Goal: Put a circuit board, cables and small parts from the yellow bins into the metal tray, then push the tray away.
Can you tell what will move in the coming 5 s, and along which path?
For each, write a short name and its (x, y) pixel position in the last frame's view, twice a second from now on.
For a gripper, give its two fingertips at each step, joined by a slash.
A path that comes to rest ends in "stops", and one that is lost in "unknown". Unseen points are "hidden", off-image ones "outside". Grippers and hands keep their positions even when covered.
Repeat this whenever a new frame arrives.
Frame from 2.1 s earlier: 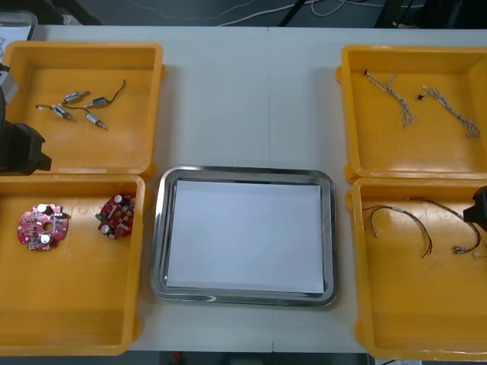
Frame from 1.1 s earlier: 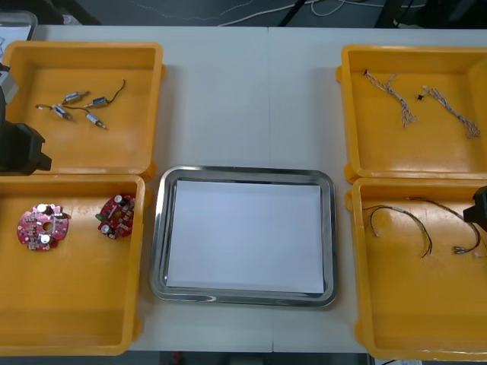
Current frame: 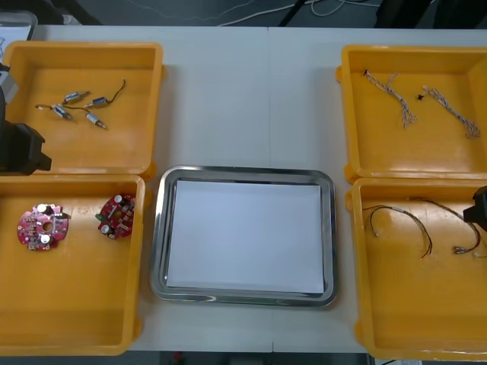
robot's left gripper: (48, 166)/(16, 167) (48, 166)/(16, 167) (48, 166)/(16, 167) (48, 166)/(16, 167) (48, 168)/(17, 169) (51, 182)/(21, 184) (39, 188)/(9, 192) (16, 211)/outside (34, 210)/(4, 216) (52, 216)/(24, 222) (52, 229)/(24, 233)
robot's right gripper: (466, 218)/outside (466, 218)/outside (466, 218)/outside (466, 218)/outside (465, 218)/outside (446, 229)/(475, 230) (427, 227)/(453, 225) (424, 230)/(449, 226) (418, 234)/(441, 230) (415, 246)/(439, 243) (413, 249)/(436, 246)

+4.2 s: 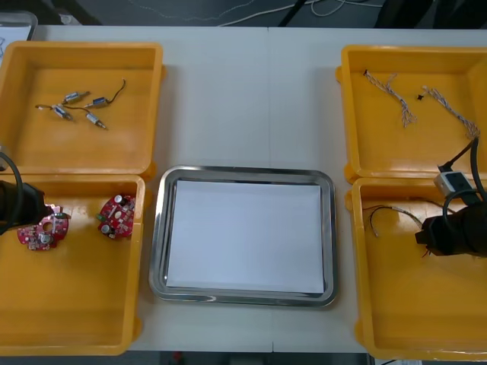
red circuit board: (43, 227) (43, 227) (43, 227) (43, 227) (43, 227) (43, 228) (42, 232) (43, 251) (46, 265) (46, 267) (43, 269)
multicolored wire harness: (400, 223) (400, 223) (400, 223) (400, 223) (400, 223) (398, 222) (398, 222) (406, 224) (418, 239) (428, 262) (423, 270)
robot's left gripper: (45, 213)/(17, 219) (51, 220)/(23, 225) (54, 233)/(26, 236) (63, 229)/(37, 232) (61, 232)/(41, 235) (51, 240)/(44, 241) (51, 242)/(43, 243) (52, 264)/(44, 265) (57, 278)/(49, 279) (58, 280)/(48, 281) (62, 283)/(39, 286)
robot's right gripper: (417, 240)/(440, 237) (415, 248)/(438, 245) (412, 248)/(435, 246) (412, 249)/(436, 247) (411, 250)/(434, 248) (421, 249)/(423, 249) (421, 253)/(422, 253) (438, 253)/(439, 253) (459, 280)/(460, 280) (472, 310)/(472, 310) (465, 315)/(482, 313)

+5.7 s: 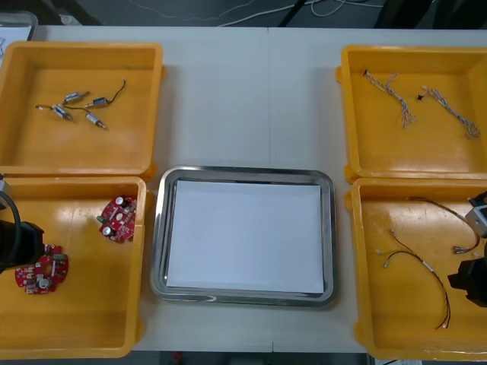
red circuit board: (42, 269) (42, 269) (42, 269) (42, 269) (42, 269) (42, 269) (42, 269) (42, 269) (43, 268) (40, 262) (22, 258)
multicolored wire harness: (421, 273) (421, 273) (421, 273) (421, 273) (421, 273) (423, 272) (425, 272) (447, 266) (474, 260) (466, 248) (437, 242)
robot's left gripper: (41, 249)/(15, 254) (32, 233)/(9, 250) (24, 234)/(7, 255) (45, 238)/(33, 260) (55, 240)/(45, 262) (57, 243)/(48, 265) (60, 245)/(51, 267) (60, 246)/(52, 266) (62, 251)/(58, 259) (59, 252)/(58, 255) (41, 253)/(39, 256)
robot's right gripper: (450, 279)/(476, 273) (441, 259)/(462, 247) (422, 266)/(442, 255) (417, 267)/(436, 256) (416, 267)/(434, 256) (426, 262)/(427, 262) (427, 263)/(427, 263) (458, 255)/(459, 255) outside (481, 240)/(482, 240) (444, 235)/(444, 235)

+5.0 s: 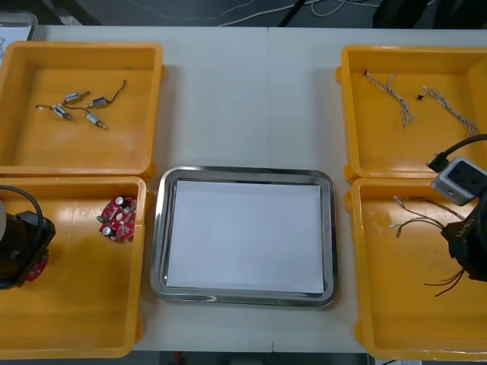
red circuit board: (22, 258) (20, 218) (59, 204) (75, 204) (117, 211) (152, 221) (171, 228) (184, 235) (195, 246) (200, 251) (202, 253)
robot's left gripper: (41, 253)/(39, 256) (42, 216)/(39, 219) (82, 211)/(79, 213) (93, 220)/(90, 221) (130, 231)/(127, 231) (164, 242)/(161, 242) (176, 249)/(172, 249) (186, 247)/(183, 247) (197, 260)/(194, 260) (204, 266)/(201, 265) (209, 271)/(206, 270)
robot's right gripper: (444, 235)/(444, 235) (438, 236)/(438, 235) (437, 229)/(437, 229) stops

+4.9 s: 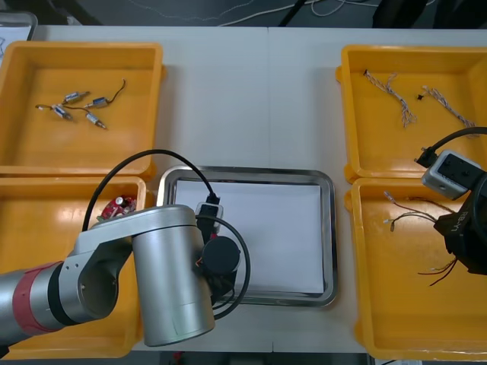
multicolored wire harness: (429, 236) (429, 236) (429, 236) (429, 236) (429, 236) (429, 236) (401, 240) (344, 243) (313, 250) (300, 255) (287, 259)
robot's left gripper: (207, 271)/(204, 270) (212, 271)/(209, 271) (218, 273)/(203, 270) (223, 263)/(197, 260) (220, 238)/(193, 237) (180, 195)/(153, 200) (142, 157)/(116, 163) (112, 136)/(87, 146) (93, 122)/(68, 131) (78, 112)/(52, 121) (65, 110)/(39, 114)
robot's right gripper: (438, 228)/(438, 227) (438, 227)/(438, 227) (438, 227)/(438, 227) (438, 227)/(438, 227) (438, 227)/(438, 227) (437, 228)/(438, 227) (404, 231)/(405, 230) (347, 234)/(347, 234) (312, 247)/(312, 246) (275, 259)/(275, 259) (280, 262)/(280, 262)

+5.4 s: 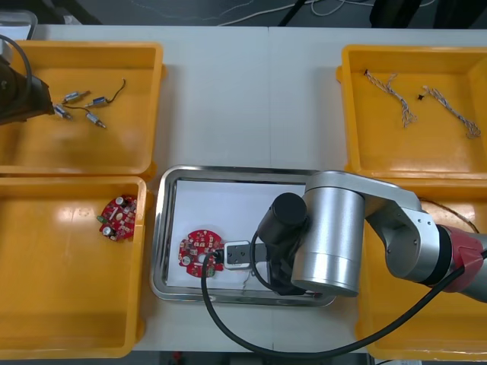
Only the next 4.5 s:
robot's left gripper: (50, 111)/(26, 118) (47, 105)/(25, 118) (50, 107)/(29, 120) (63, 104)/(43, 116) (65, 103)/(46, 116) (67, 107)/(49, 120) (74, 104)/(59, 115) (74, 108)/(59, 119) (77, 108)/(62, 119) (72, 105)/(57, 115)
robot's right gripper: (276, 273)/(275, 253) (285, 274)/(283, 247) (283, 240)/(286, 213) (315, 205)/(324, 179) (375, 193)/(395, 174) (434, 181)/(462, 170) (452, 158)/(482, 153) (453, 146)/(483, 145) (458, 110)/(485, 111) (464, 96)/outside

